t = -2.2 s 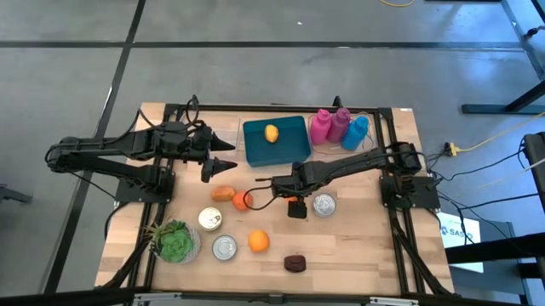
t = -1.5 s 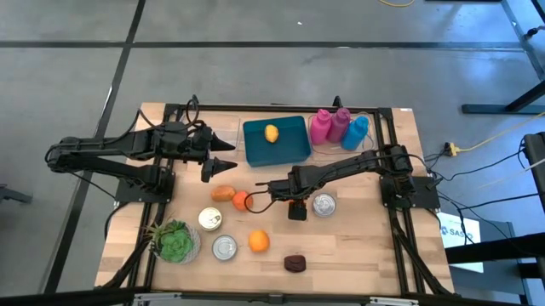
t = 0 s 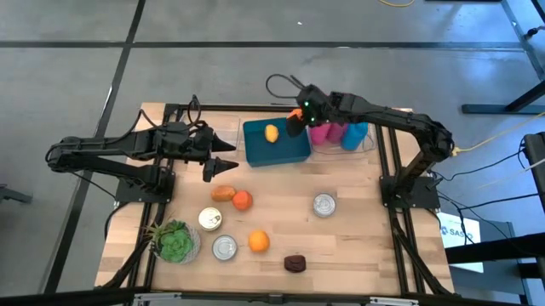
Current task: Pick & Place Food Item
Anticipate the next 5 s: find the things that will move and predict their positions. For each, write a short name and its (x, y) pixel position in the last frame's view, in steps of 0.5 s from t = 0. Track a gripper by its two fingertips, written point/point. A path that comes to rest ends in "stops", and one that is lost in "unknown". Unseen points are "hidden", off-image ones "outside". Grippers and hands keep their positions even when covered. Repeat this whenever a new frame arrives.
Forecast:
small orange food piece: (295, 116) (291, 130) hidden hidden hidden (285, 149) stops
robot's left gripper: (236, 147)/(238, 162) (236, 147)/(238, 162) (236, 147)/(238, 162) (236, 147)/(238, 162) (236, 148)/(238, 162) (236, 148)/(238, 163) (235, 158)/(235, 173) (234, 158)/(234, 174) (234, 158)/(233, 175) stops
robot's right gripper: (290, 124)/(300, 118) (288, 136)/(295, 126) (287, 147)/(289, 135) (288, 150)/(288, 137) (288, 151)/(288, 134) (288, 148)/(290, 131) (280, 168)/(282, 159) (292, 218)/(292, 208) (306, 243)/(306, 230) (305, 268)/(303, 252) (303, 279)/(299, 261)

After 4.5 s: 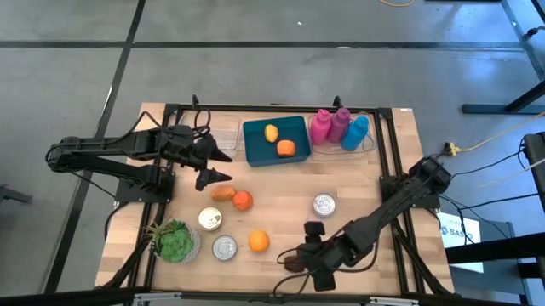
dark brown food piece: (295, 263) (295, 263) hidden hidden hidden hidden (293, 171) (294, 136) (291, 118) hidden hidden
robot's right gripper: (305, 268)/(303, 252) (303, 279)/(299, 261) (297, 275)/(294, 256) (297, 277)/(294, 259) (298, 274)/(297, 260) (298, 242)/(302, 229) (289, 183)/(297, 172) (285, 140)/(294, 133) (288, 126)/(296, 118) (277, 125)/(283, 116) (281, 136)/(287, 127)

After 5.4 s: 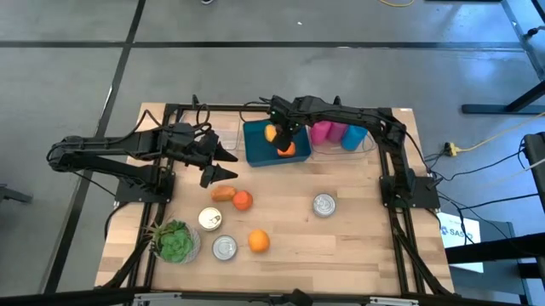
robot's left gripper: (238, 159)/(237, 173) (238, 159)/(237, 173) (238, 159)/(237, 174) (238, 159)/(237, 174) (236, 162)/(236, 177) (233, 164)/(234, 179) (232, 167)/(233, 181) (231, 170)/(231, 185) (228, 174)/(229, 191) (235, 175)/(236, 191) (240, 187)/(240, 204)
robot's right gripper: (283, 137)/(289, 128) (283, 136)/(289, 127) (280, 141)/(290, 126) (281, 139)/(291, 125) (280, 136)/(283, 131) (285, 137)/(285, 137) (303, 152)/(303, 151) (314, 148)/(314, 148) (332, 162)/(332, 161) (348, 158)/(348, 158) (339, 165)/(339, 164)

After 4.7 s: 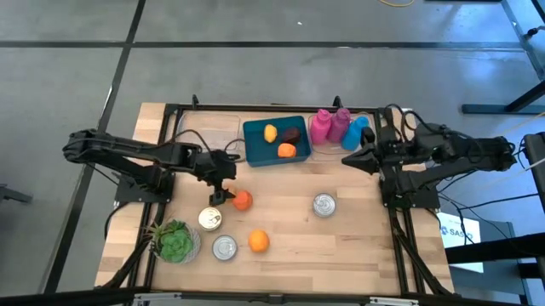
round red-orange fruit: (242, 201) (242, 201) (242, 201) (243, 201) (244, 201) (246, 203) (247, 205) (255, 180) (260, 149) stops
robot's left gripper: (236, 179)/(236, 196) (243, 188)/(244, 204) (243, 186)/(245, 202) (243, 188)/(245, 206) (243, 197)/(244, 214) (242, 202)/(242, 213) (246, 202)/(246, 213) (262, 173)/(262, 184) (260, 135)/(263, 144) (260, 141)/(263, 149) (259, 140)/(262, 149)
robot's right gripper: (341, 162)/(341, 161) (339, 165)/(339, 165) (340, 170)/(340, 170) (340, 170)/(340, 170) (340, 170)/(340, 170) (340, 170)/(340, 170) (340, 170)/(340, 170) (339, 168)/(339, 167) (339, 165)/(339, 165) (337, 165)/(336, 164) (331, 168)/(331, 168)

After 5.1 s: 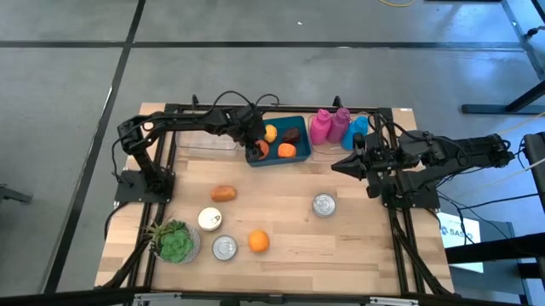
orange-brown sweet potato: (223, 194) (223, 194) (223, 194) (223, 194) (223, 194) (223, 194) (223, 194) (224, 193) (224, 193) (229, 193) (244, 187)
robot's left gripper: (260, 141)/(262, 150) (260, 142)/(263, 151) (260, 137)/(267, 151) (257, 136)/(260, 155) (230, 167)/(231, 188) (225, 178)/(226, 198) (224, 185)/(224, 204) (222, 190)/(223, 207) (224, 194)/(224, 202) (225, 194)/(226, 202) (244, 184)/(244, 193)

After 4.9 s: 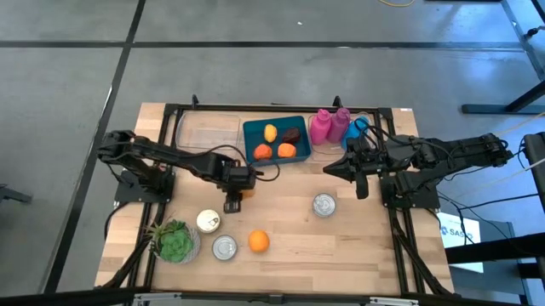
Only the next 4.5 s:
orange-brown sweet potato: (242, 192) (252, 166) (258, 147) (265, 129) (263, 131) (261, 133) (259, 134) stops
robot's left gripper: (242, 188)/(242, 197) (252, 161)/(253, 170) (264, 130)/(266, 137) (262, 126)/(264, 134) (260, 129)/(261, 136) (260, 129)/(261, 137) (260, 129)/(263, 142) (262, 126)/(266, 139) (253, 157)/(249, 173) (246, 190)/(243, 207)
robot's right gripper: (323, 171)/(323, 170) (323, 172)/(323, 172) (323, 172)/(323, 172) (323, 172)/(323, 172) (323, 173)/(323, 172) (323, 172)/(323, 172) (323, 172)/(323, 172) (321, 172)/(321, 171) (310, 178)/(310, 178) (299, 182)/(299, 178)

